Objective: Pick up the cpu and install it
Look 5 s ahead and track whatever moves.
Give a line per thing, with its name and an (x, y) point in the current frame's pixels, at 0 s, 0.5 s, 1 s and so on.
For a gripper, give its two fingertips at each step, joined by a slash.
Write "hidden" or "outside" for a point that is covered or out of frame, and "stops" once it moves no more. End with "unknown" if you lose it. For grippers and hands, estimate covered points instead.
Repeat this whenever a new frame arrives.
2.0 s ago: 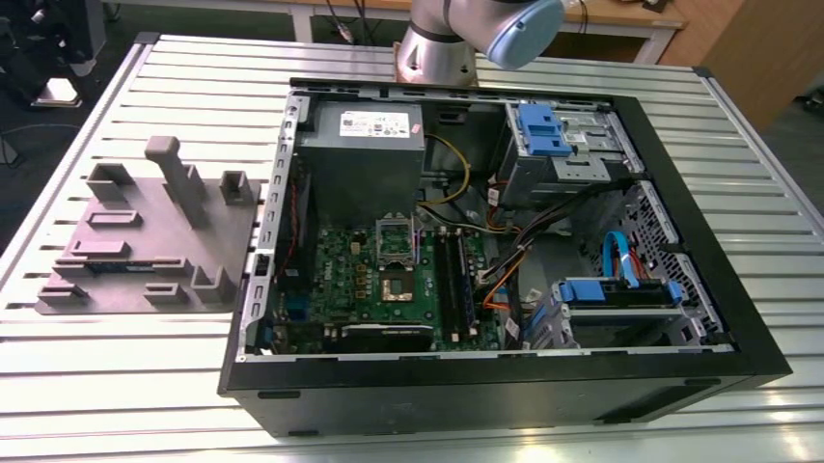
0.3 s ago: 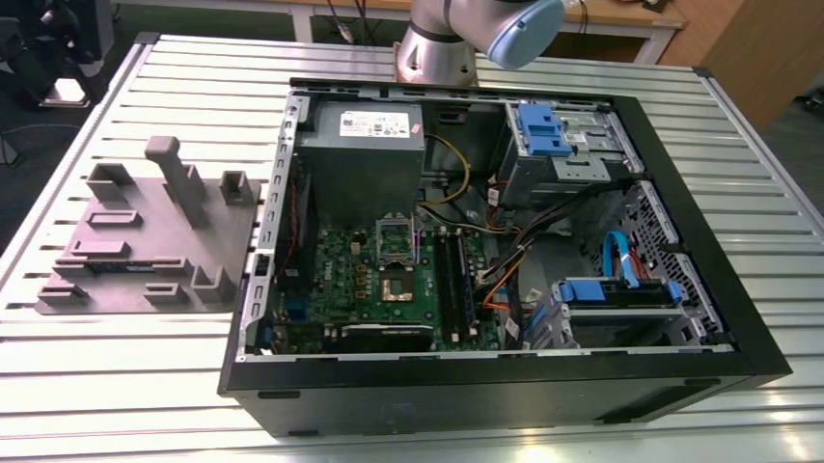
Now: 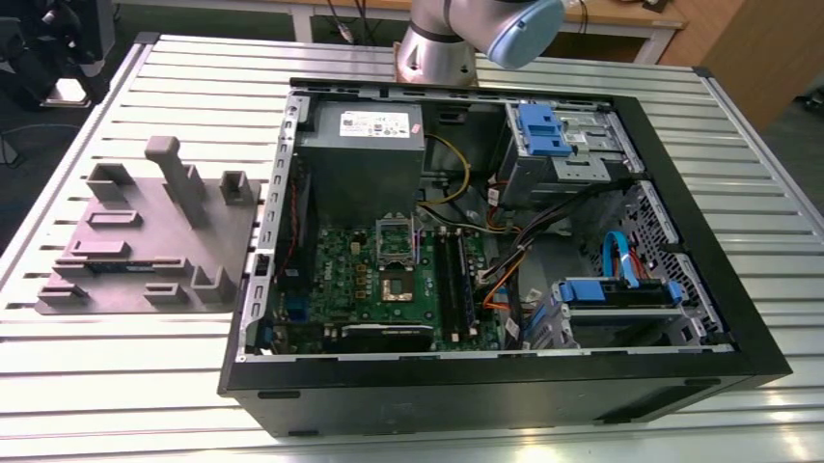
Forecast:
square silver CPU: (68, 91) (71, 91) (73, 91) (75, 91) (77, 91) (78, 91) (80, 91) (82, 91) stops
gripper: (104, 108)/(61, 108) (106, 108)/(62, 108) (108, 108)/(64, 108) (110, 108)/(66, 108) (111, 108)/(68, 108) (113, 108)/(70, 108) (115, 108)/(72, 108) (117, 108)/(74, 108) stops

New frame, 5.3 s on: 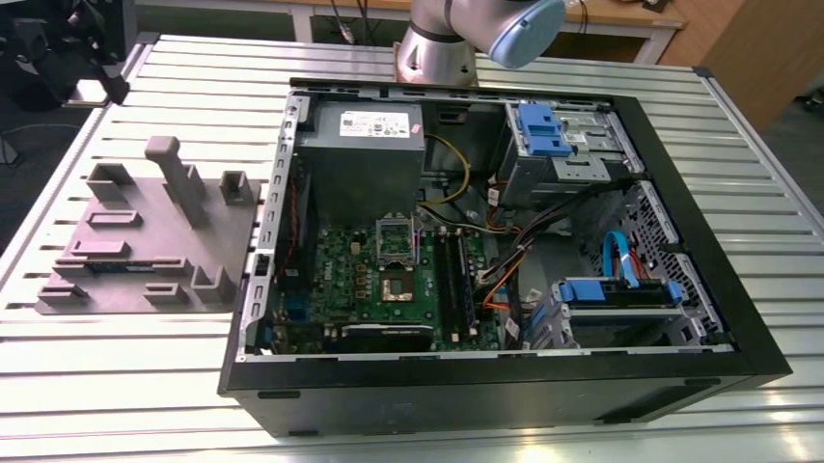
square silver CPU: (89, 91) (92, 92) (95, 93) (97, 93) (100, 93) (102, 93) (104, 93) (105, 93) stops
gripper: (124, 108)/(81, 108) (126, 108)/(82, 108) (130, 109)/(86, 108) (131, 109)/(88, 108) (133, 109)/(90, 108) (136, 109)/(93, 108) (138, 109)/(94, 108) (140, 109)/(96, 108) stops

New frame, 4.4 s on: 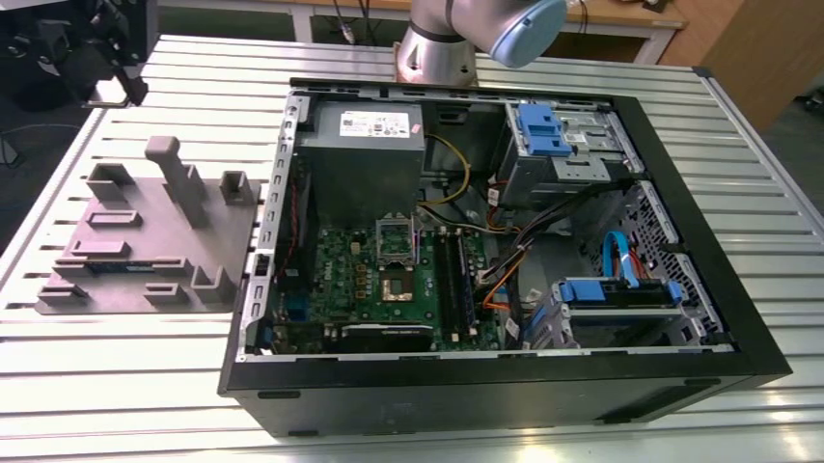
square silver CPU: (108, 93) (110, 93) (112, 93) (115, 93) (117, 93) (118, 93) (121, 93) (123, 94) (126, 94) (130, 94) (133, 94)
gripper: (142, 109)/(99, 108) (144, 109)/(101, 108) (145, 109)/(102, 108) (148, 109)/(105, 108) (150, 109)/(107, 108) (152, 109)/(109, 108) (154, 109)/(110, 108) (156, 109)/(112, 108) (158, 109)/(115, 108) (162, 109)/(119, 108) (167, 109)/(124, 108)

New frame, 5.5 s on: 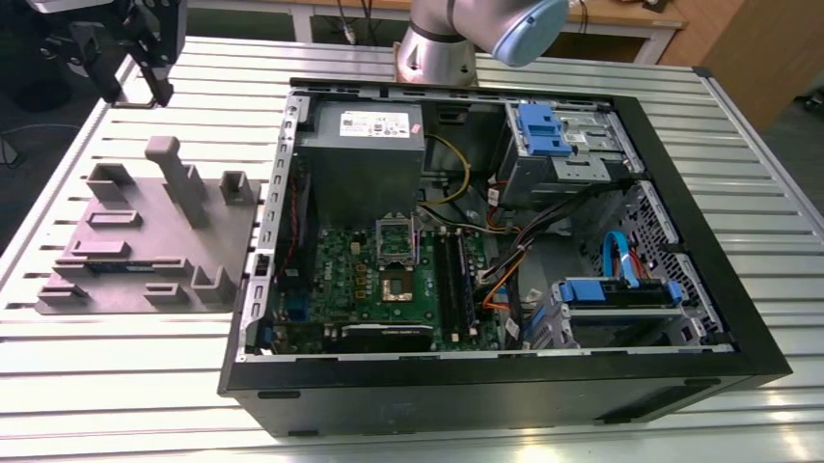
square silver CPU: (135, 94) (137, 94) (139, 94) (146, 94) (152, 94) (157, 95) (161, 96) (163, 100) (171, 102) (185, 103) (197, 104)
gripper: (168, 109)/(125, 108) (168, 109)/(125, 108) (171, 109)/(128, 108) (178, 109)/(135, 108) (187, 109)/(144, 108) (195, 109)/(152, 109) (195, 110)/(152, 110) (194, 115)/(150, 115) (203, 116)/(160, 115) (216, 116)/(173, 115) (227, 116)/(185, 116)

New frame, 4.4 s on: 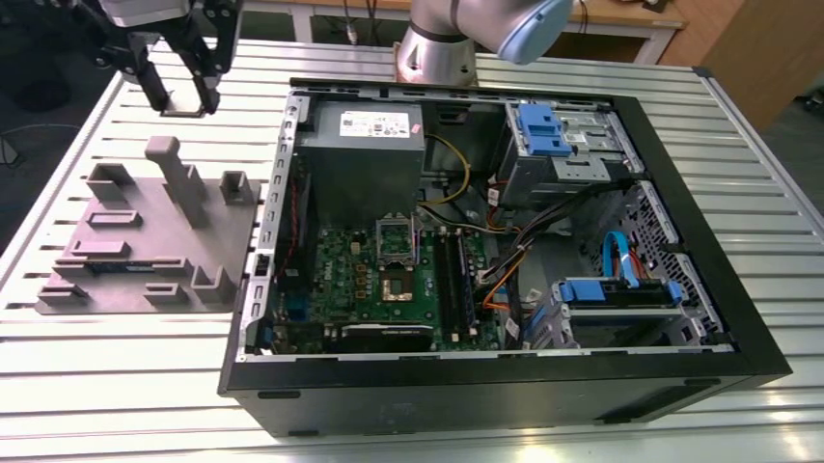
square silver CPU: (183, 103) (195, 104) (204, 105) (210, 108) (218, 111) (225, 111) (229, 111) (230, 111) (232, 111) (235, 111) (239, 111)
gripper: (214, 116)/(171, 115) (225, 116)/(183, 116) (237, 116)/(194, 116) (241, 120)/(199, 120) (247, 122)/(204, 121) (255, 122)/(213, 122) (256, 122)/(214, 122) (258, 122)/(216, 122) (260, 122)/(218, 122) (264, 122)/(221, 122) (267, 122)/(225, 122)

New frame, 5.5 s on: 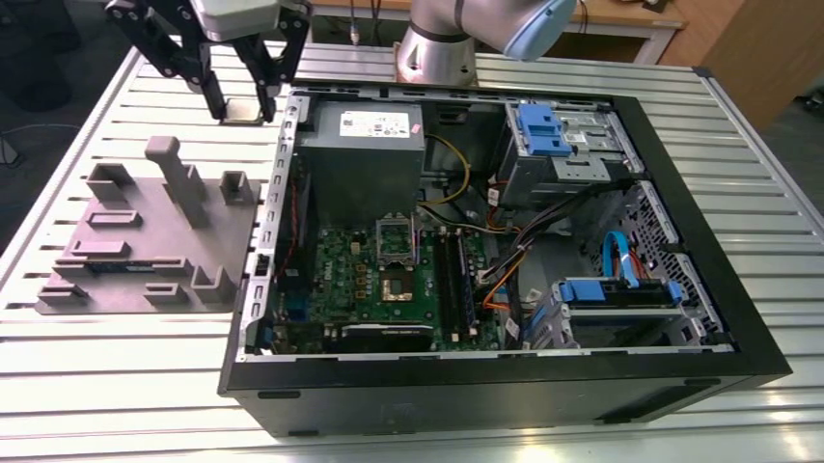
square silver CPU: (242, 111) (247, 111) (252, 112) (257, 112) (261, 112) (262, 112) (264, 112) (269, 112) (274, 113) (278, 113) (282, 113)
gripper: (270, 123)/(228, 122) (273, 122)/(230, 122) (278, 123)/(236, 122) (284, 123)/(242, 122) (288, 123)/(246, 122) (288, 123)/(246, 122) (292, 123)/(249, 122) (295, 123)/(253, 122) (301, 123)/(259, 122) (305, 123)/(263, 122) (308, 123)/(266, 122)

